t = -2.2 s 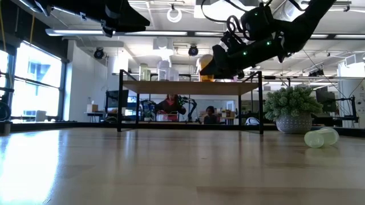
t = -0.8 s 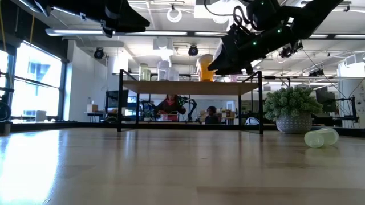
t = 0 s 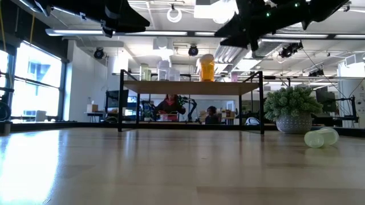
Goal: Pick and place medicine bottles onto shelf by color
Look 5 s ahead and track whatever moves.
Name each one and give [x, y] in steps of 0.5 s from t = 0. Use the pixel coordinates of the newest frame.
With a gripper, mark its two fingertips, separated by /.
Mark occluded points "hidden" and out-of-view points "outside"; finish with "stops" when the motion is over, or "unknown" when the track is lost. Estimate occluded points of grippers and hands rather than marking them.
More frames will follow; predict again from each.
robot's left gripper: [146, 29]/[150, 25] [146, 30]/[150, 26] [146, 30]/[150, 26] [146, 30]/[150, 26] [146, 30]/[150, 26] [146, 30]/[150, 26] [146, 30]/[150, 26] [146, 31]/[150, 27] [146, 30]/[150, 22] [146, 19]/[144, 6] [117, 6]/outside
robot's right gripper: [214, 36]/[219, 44] [201, 34]/[205, 38] [204, 52]/[205, 53] [207, 56]/[208, 57] [209, 59]/[210, 60] [209, 58]/[210, 58] [214, 49]/[215, 49] [231, 46]/[232, 48] [238, 27]/[238, 38] [271, 36]/[273, 51] [255, 17]/[256, 36]

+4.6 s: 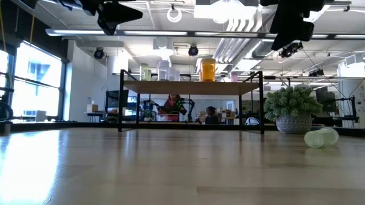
robot's left gripper: [144, 15]/[139, 1] [106, 0]/outside [38, 19]/outside outside outside outside outside outside [38, 52]/outside [155, 52]/[149, 38] [203, 28]/[203, 18]
robot's right gripper: [272, 35]/[274, 50] [254, 18]/[255, 36] [252, 19]/[254, 36] [252, 19]/[254, 36] [250, 18]/[252, 35] [250, 18]/[252, 35] [250, 18]/[252, 35] [250, 17]/[252, 35] [252, 13]/[252, 33] [247, 35]/[245, 53] [228, 7]/[222, 30]

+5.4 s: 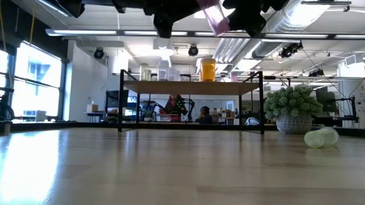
pink medicine bottle: [213, 12] [219, 9] [219, 9] [223, 6] [229, 2] hidden [190, 5] [188, 9] [181, 13] stops
robot's left gripper: [220, 0]/outside outside outside [224, 2]/outside [210, 4]/outside [192, 18]/[197, 6] [184, 33]/[187, 23] [187, 19]/[186, 6] [187, 18]/[186, 3] [187, 20]/[186, 8] [187, 18]/[186, 11]
robot's right gripper: [225, 9]/[220, 29] [223, 11]/[218, 28] [221, 16]/[218, 25] [222, 15]/[220, 24] [230, 3]/[228, 13] outside [191, 8]/[192, 14] [183, 19]/[185, 25] [174, 19]/[176, 26] stops

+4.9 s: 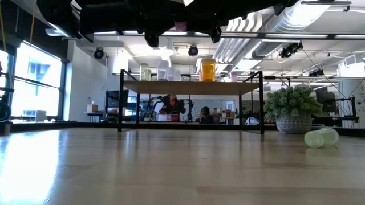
pink medicine bottle: [180, 15] [180, 16] [180, 17] [179, 25] [177, 42] [177, 41] stops
robot's left gripper: [187, 19]/[186, 11] [187, 18]/[186, 12] [187, 18]/[187, 12] [187, 24]/[187, 19] [184, 46]/[184, 42] [182, 50]/[182, 46] [183, 49]/[183, 45] [185, 41]/[185, 37] stops
robot's right gripper: [174, 19]/[175, 25] [174, 19]/[176, 25] [175, 20]/[176, 26] [189, 32]/[190, 44] [195, 9]/[197, 20] [180, 3]/[182, 16] [169, 20]/[172, 32] [171, 24]/[174, 35] [172, 26]/[174, 35] stops

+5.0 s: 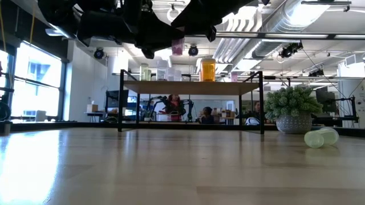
pink medicine bottle: [178, 39] [182, 37] [201, 20] [222, 20] [237, 39] [238, 68] [236, 74] stops
robot's left gripper: [185, 40]/[185, 36] [184, 43]/[185, 36] [183, 46]/[185, 38] [183, 47]/[185, 40] [182, 48]/[185, 41] [182, 48]/[185, 41] [182, 48]/[185, 41] [182, 49]/[185, 42] [182, 49]/[185, 42] [182, 48]/[185, 41] [171, 26]/[172, 18]
robot's right gripper: [173, 28]/[175, 34] [176, 28]/[177, 34] [194, 12]/[196, 18] [220, 7]/[223, 11] [230, 36]/[233, 39] [232, 63]/[235, 65] [230, 70]/[234, 72] [231, 71]/[235, 73] [230, 70]/[237, 73] [234, 52]/[240, 56] [233, 16]/[237, 24]

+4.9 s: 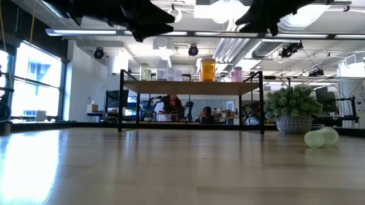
robot's left gripper: [175, 31]/[177, 23] [156, 14]/[156, 3] [156, 22]/[153, 8] [159, 37]/[158, 25] [163, 41]/[163, 27] [167, 30]/[167, 13] [167, 31]/[168, 15] stops
robot's right gripper: [235, 25]/[238, 32] outside/[234, 3] outside/[254, 16] [276, 9]/[279, 32] outside/[297, 16] outside outside outside outside outside outside

